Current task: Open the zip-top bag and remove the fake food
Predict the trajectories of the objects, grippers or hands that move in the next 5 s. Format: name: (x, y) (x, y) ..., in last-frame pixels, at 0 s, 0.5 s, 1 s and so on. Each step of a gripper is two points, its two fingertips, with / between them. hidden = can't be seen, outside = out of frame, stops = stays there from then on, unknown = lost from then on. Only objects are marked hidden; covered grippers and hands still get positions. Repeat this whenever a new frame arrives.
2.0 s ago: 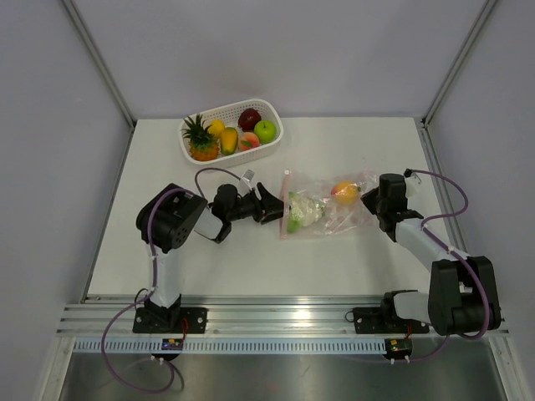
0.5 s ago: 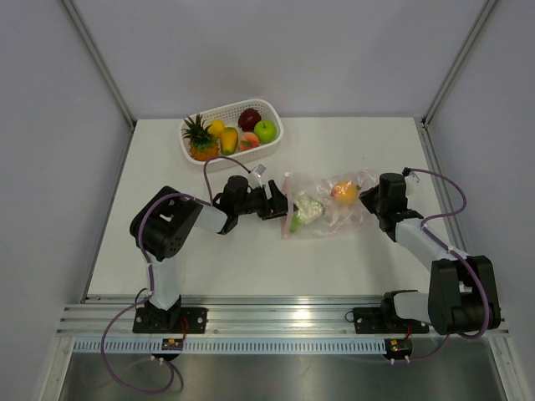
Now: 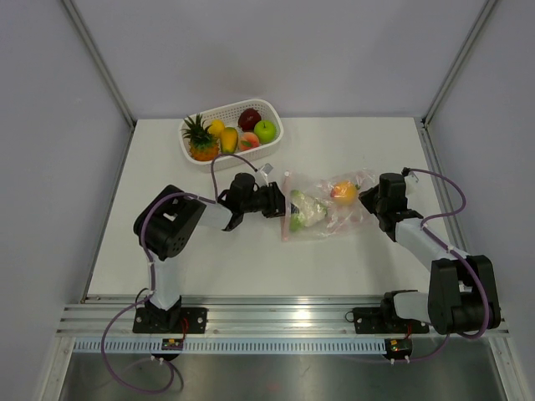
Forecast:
clear zip-top bag: (328, 206) (330, 206) (335, 205) (332, 204) (329, 204) (327, 205) (325, 205) (322, 205) (315, 204) (309, 203) (307, 205)
fake cauliflower with green leaves: (307, 211) (300, 208) (283, 196) (264, 172) (255, 125) (245, 126) (238, 133) (235, 139) stops
yellow-orange fake peach: (344, 193) (346, 194) (354, 197) (354, 197) (351, 197) (347, 197) (346, 197) (343, 198) (330, 198) (306, 199) (282, 202)
robot's left gripper: (295, 210)/(298, 209) (289, 209)/(289, 209) (275, 199)/(275, 199) (254, 179)/(254, 179) (246, 125)/(246, 124) (237, 130)/(242, 123) (223, 134)/(235, 122) (233, 170)/(246, 159) (253, 210)/(260, 203) (264, 209)/(270, 204) (265, 207)/(270, 202)
robot's right gripper: (362, 194)/(362, 194) (365, 194)/(365, 194) (376, 198)/(376, 198) (374, 199)/(374, 199) (369, 200)/(369, 200) (367, 199)/(367, 199) (366, 198)/(366, 198) (363, 198)/(363, 198) (355, 193)/(355, 193) (345, 183)/(345, 183) (343, 192)/(343, 192)

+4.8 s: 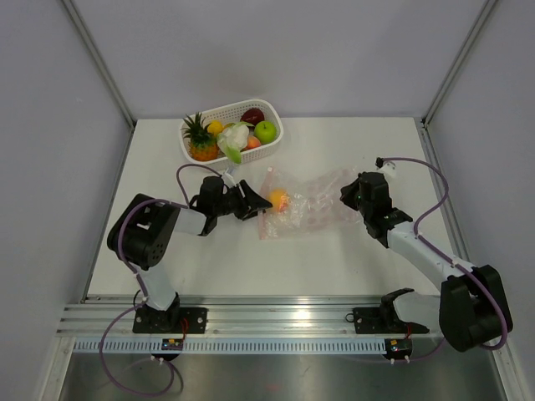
clear zip-top bag: (307, 205) (306, 205) (306, 205) (306, 205) (305, 205) (303, 207) (300, 208) (297, 209) (292, 210) (286, 210) (284, 210)
yellow-orange fake peach: (278, 200) (289, 206) (292, 205) (294, 205) (292, 206) (288, 209) (286, 210) (284, 211) stops
robot's left gripper: (266, 209)/(272, 204) (255, 202)/(260, 195) (248, 202)/(249, 200) (259, 203)/(260, 201) (271, 200)/(272, 199) (271, 204)/(274, 197) (270, 209)/(278, 202) (272, 211)/(281, 204) (274, 210)/(284, 204) stops
robot's right gripper: (343, 189)/(343, 189) (344, 192)/(344, 192) (344, 192)/(344, 192) (344, 191)/(344, 191) (344, 192)/(344, 192) (339, 195)/(339, 195) (336, 195)/(336, 195) (324, 197)/(324, 197) (313, 199)/(313, 199) (298, 203)/(298, 203) (294, 203)/(294, 203)

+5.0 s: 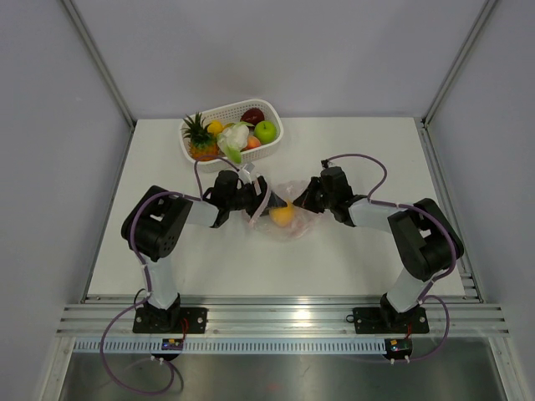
clear zip-top bag: (283, 210) (286, 209) (298, 203) (307, 205) stops
yellow-orange fake peach: (282, 214) (282, 213) (278, 212) (261, 201) (240, 193) (238, 151) (251, 123) (265, 112) (264, 129) stops
robot's left gripper: (275, 211)/(286, 204) (275, 210)/(286, 204) (271, 209)/(281, 202) (254, 199)/(263, 191) (230, 194)/(242, 185) (226, 150)/(240, 141) (239, 123)/(254, 118) (252, 111)/(270, 108) (250, 126)/(269, 124) (246, 127)/(269, 124) (228, 126)/(254, 120)
robot's right gripper: (294, 203)/(294, 203) (302, 201)/(302, 201) (338, 194)/(338, 194) (345, 195)/(345, 195) (346, 195)/(346, 195) (344, 195)/(344, 195) stops

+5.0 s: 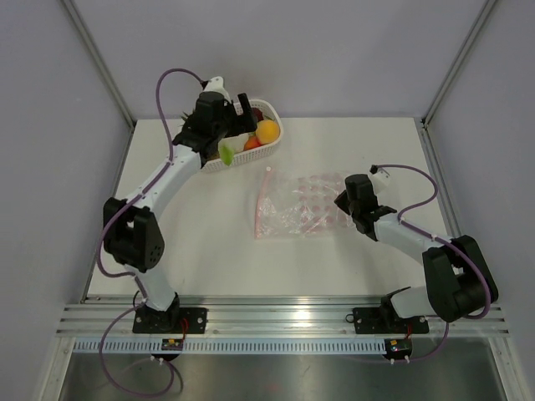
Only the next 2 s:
clear zip-top bag: (303, 205) (304, 198) (306, 192) stops
robot's left gripper: (230, 124)/(256, 119) (221, 171)/(247, 163) (209, 186)/(235, 178) (200, 193)/(225, 186) (186, 213)/(211, 209)
robot's right gripper: (340, 196)/(340, 196) (343, 185)/(343, 185) (332, 163)/(349, 173) (334, 153)/(358, 165) (346, 196)/(370, 204)

